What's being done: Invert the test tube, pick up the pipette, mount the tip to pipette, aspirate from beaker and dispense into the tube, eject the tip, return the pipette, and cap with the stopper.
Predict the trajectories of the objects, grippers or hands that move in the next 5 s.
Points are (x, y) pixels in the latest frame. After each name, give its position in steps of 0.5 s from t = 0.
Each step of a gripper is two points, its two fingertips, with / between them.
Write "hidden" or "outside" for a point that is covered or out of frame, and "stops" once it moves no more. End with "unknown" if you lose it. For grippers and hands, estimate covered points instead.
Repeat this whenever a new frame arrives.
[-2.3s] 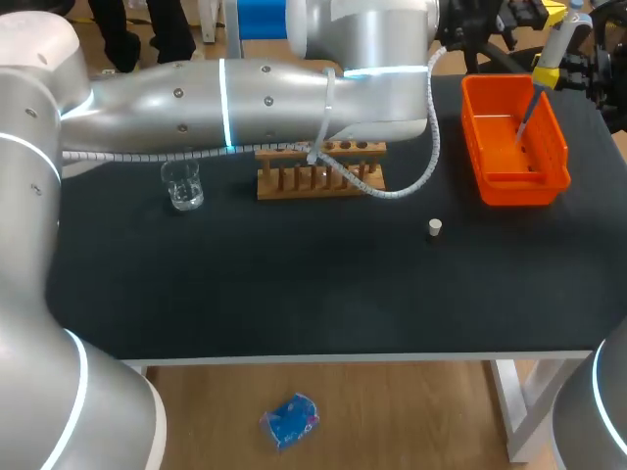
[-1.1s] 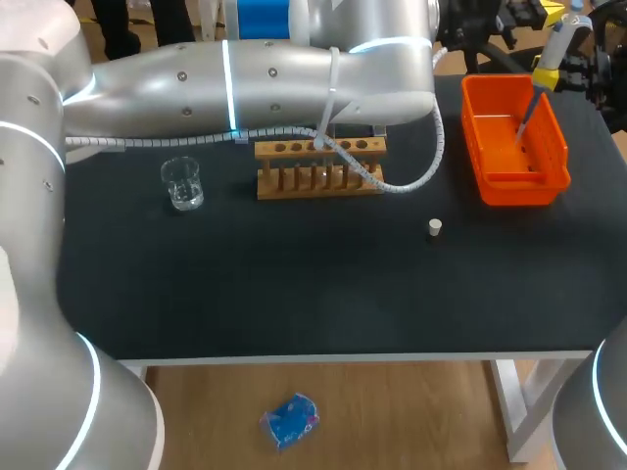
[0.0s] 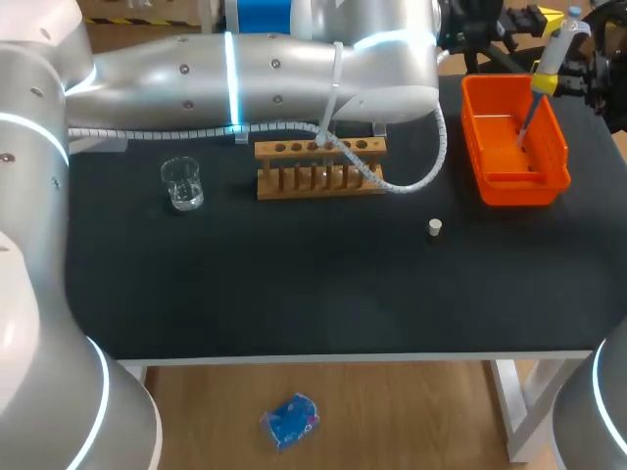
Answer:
grey and blue pipette: (551, 67) (551, 68) (552, 62) (553, 59) (550, 54) (537, 46) (514, 49) (497, 48) stops
clear pipette tip: (520, 138) (510, 129) (498, 159) stops
robot's left gripper: (563, 19)/(563, 19) (561, 23)/(561, 24) (571, 5)/(571, 5) outside outside/(524, 11) (483, 2)/(504, 35) (486, 8)/(507, 41) (492, 11)/(513, 43) (496, 16)/(509, 36) (501, 21)/(508, 31) (503, 23)/(508, 32)
robot's right gripper: (529, 76)/(529, 67) (529, 76)/(529, 67) (530, 71)/(530, 62) (530, 71)/(530, 62) (529, 66)/(529, 56) (518, 58)/(516, 47) (492, 66)/(488, 55) (474, 64)/(470, 53) stops

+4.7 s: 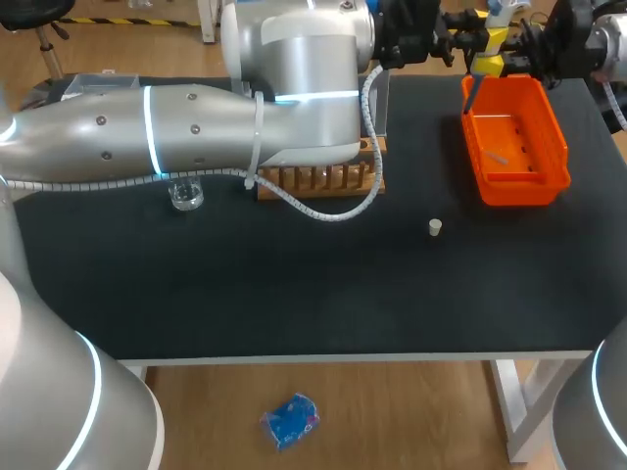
grey and blue pipette: (492, 46) (493, 48) (480, 47) (467, 46) (447, 46) (390, 48) (337, 53) hidden hidden hidden hidden
robot's left gripper: (501, 22)/(507, 31) (503, 22)/(509, 31) (479, 5)/(488, 12) (481, 8)/(490, 15) (452, 0)/(464, 5) (404, 12)/(418, 17) (331, 21)/(346, 25) (291, 23)/(306, 24) (273, 18)/(288, 19) (270, 21)/(285, 21) (256, 20)/(271, 21)
robot's right gripper: (471, 63)/(467, 52) (475, 71)/(467, 49) (495, 67)/(491, 32) (493, 68)/(494, 32) (480, 69)/(481, 36) (453, 77)/(452, 44) (419, 78)/(419, 48) (377, 71)/(387, 45) (355, 66)/(368, 40) (350, 61)/(367, 39) (328, 58)/(349, 37)

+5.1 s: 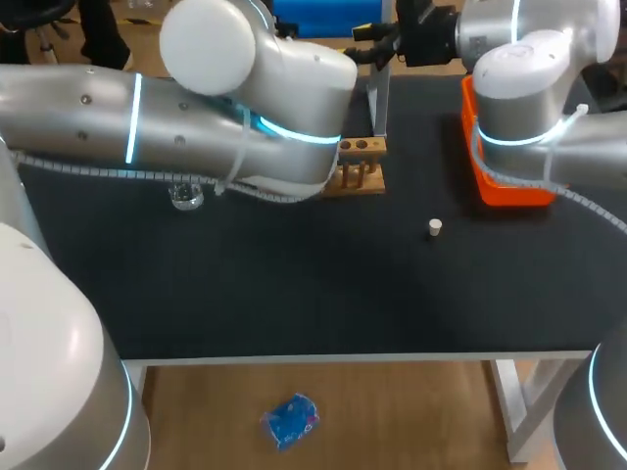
robot's left gripper: (252, 20)/(266, 20) (246, 12)/(259, 13) (247, 6)/(261, 8) (248, 8)/(261, 9) (248, 12)/(261, 13) (248, 16)/(261, 17) (249, 23)/(262, 25) (251, 27)/(264, 29) (248, 28)/(266, 30) (235, 22)/(280, 25) (233, 27)/(280, 30)
robot's right gripper: (327, 55)/(348, 35) (317, 48)/(338, 29) stops

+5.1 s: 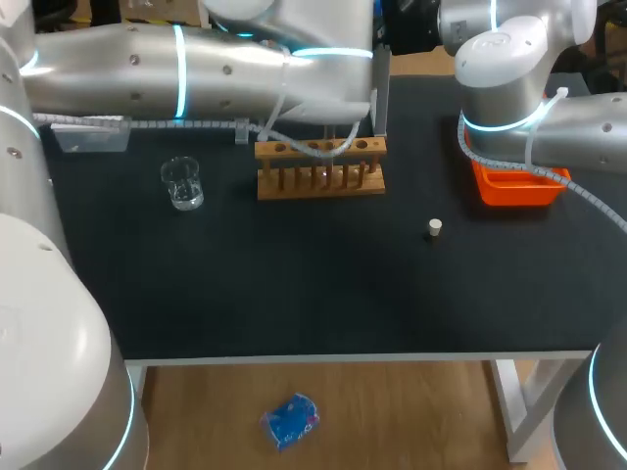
robot's left gripper: (233, 28)/(280, 31) (236, 29)/(285, 36) (255, 46)/(301, 61) (254, 45)/(298, 61) (257, 50)/(296, 75) (266, 74)/(295, 106) (277, 72)/(300, 102) (286, 68)/(302, 93) (287, 68)/(298, 91) (287, 69)/(303, 95) (294, 73)/(311, 99)
robot's right gripper: (315, 47)/(336, 28) (326, 56)/(338, 32) (359, 68)/(362, 39) (362, 68)/(364, 40) (386, 79)/(385, 49) (413, 106)/(414, 75) (432, 127)/(432, 94) (436, 142)/(434, 110) (436, 142)/(434, 109) (448, 152)/(448, 121) (464, 171)/(465, 140)

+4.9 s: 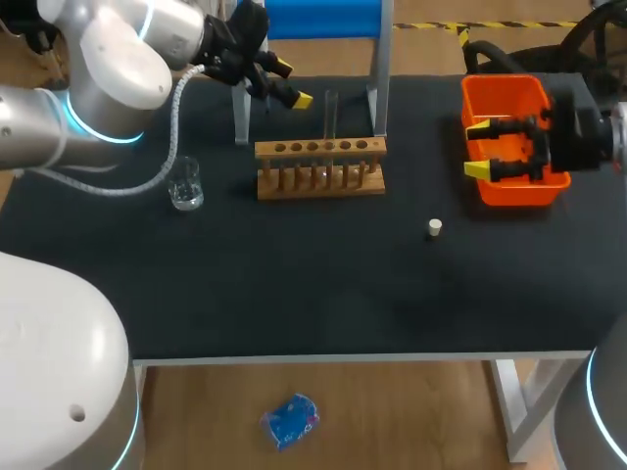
robot's right gripper: (461, 168)/(463, 137) (466, 176)/(468, 144) (468, 191)/(473, 158) (479, 227)/(488, 192) (478, 235)/(487, 200) (463, 244)/(475, 210) (443, 245)/(456, 214) (432, 236)/(442, 212) (425, 231)/(434, 211) (426, 229)/(432, 215) (427, 230)/(433, 217)

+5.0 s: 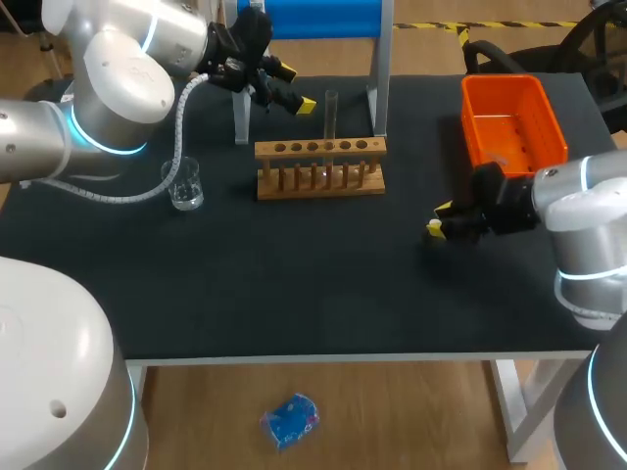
small white stopper: (435, 227) (435, 227) (438, 208) (441, 189) (442, 170) (431, 147) (419, 126) (396, 110) (363, 90) (352, 89) (341, 88)
robot's right gripper: (427, 230)/(433, 217) (428, 226)/(431, 221) (428, 222)/(430, 216) (432, 189)/(435, 183) (439, 166)/(440, 159) (421, 130)/(423, 122) (417, 127)/(418, 119) (388, 106)/(389, 98) (349, 86)/(349, 78) (329, 85)/(329, 77) (326, 91)/(326, 83)

